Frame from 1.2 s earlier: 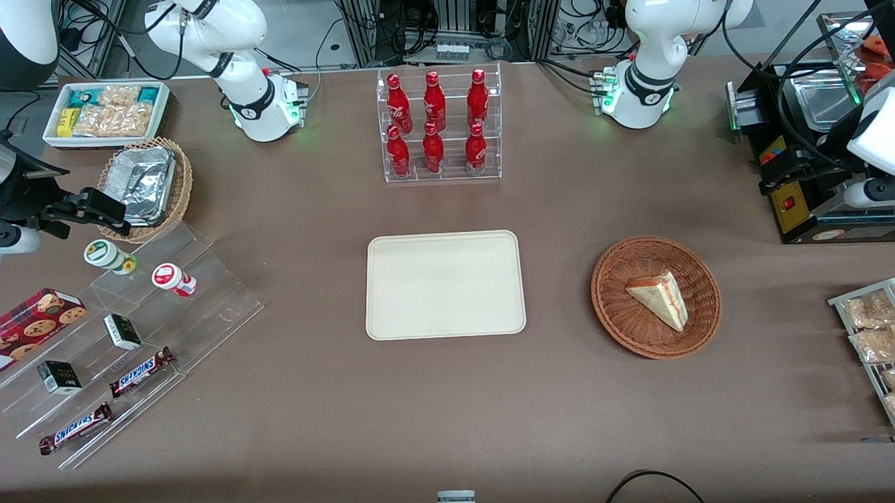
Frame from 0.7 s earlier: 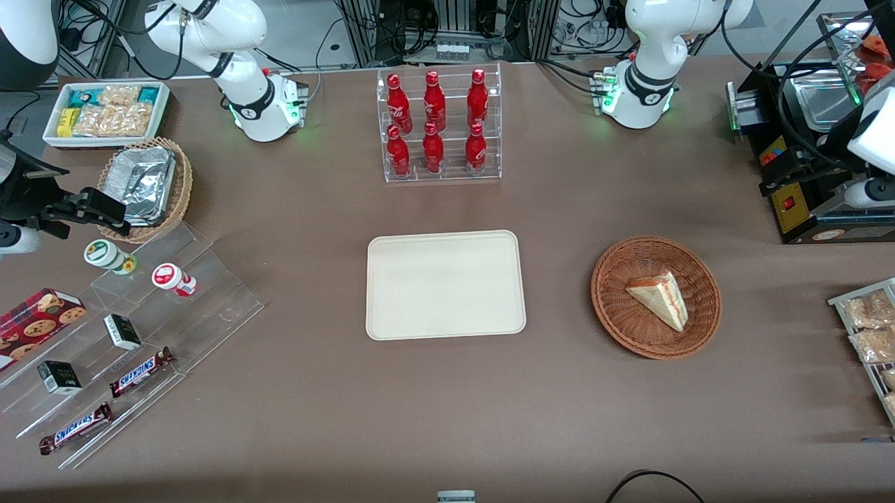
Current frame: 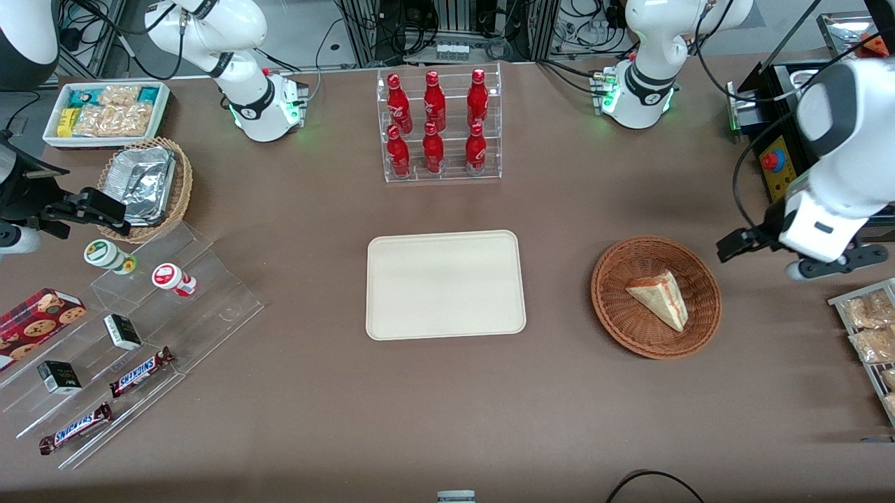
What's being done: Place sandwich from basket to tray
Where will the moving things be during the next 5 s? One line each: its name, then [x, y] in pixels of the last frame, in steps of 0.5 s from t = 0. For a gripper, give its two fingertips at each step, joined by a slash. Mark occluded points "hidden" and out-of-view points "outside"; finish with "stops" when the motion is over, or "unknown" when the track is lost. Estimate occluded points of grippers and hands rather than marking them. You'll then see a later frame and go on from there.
triangular sandwich: [660, 299] [660, 299] [660, 299] [660, 299] [660, 299] [655, 301] [647, 305] [614, 304] [552, 297] [489, 290] [451, 286]
gripper: [721, 259]/[767, 247] [690, 283]/[721, 260] [666, 288]/[694, 265] [659, 294]/[686, 271] [652, 296]/[677, 274] [655, 292]/[666, 283] [664, 292]/[671, 288] [594, 284]/[600, 282] [513, 276]/[520, 275] [464, 271]/[470, 270] [448, 270]/[454, 269]

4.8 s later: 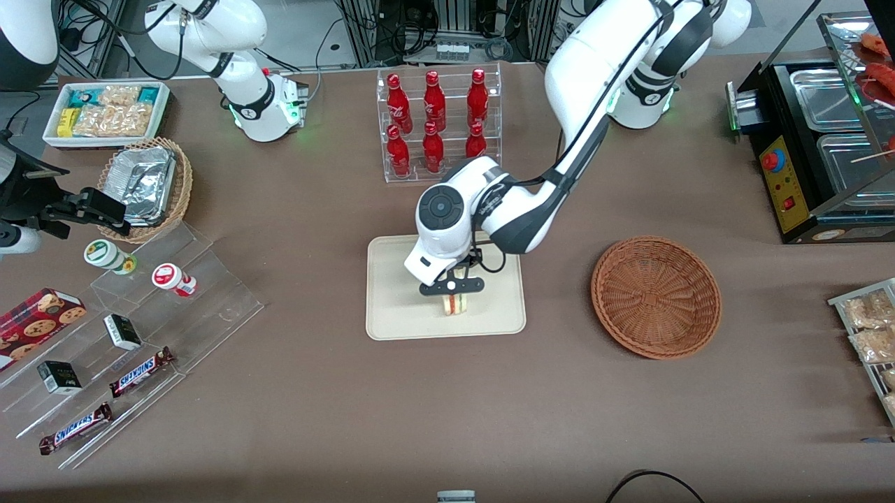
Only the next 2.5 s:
gripper: [450, 269]/[456, 269] [447, 271]/[453, 271] [436, 272]/[457, 271] [433, 270]/[474, 264] [525, 268]/[574, 256] [634, 244]/[689, 237]

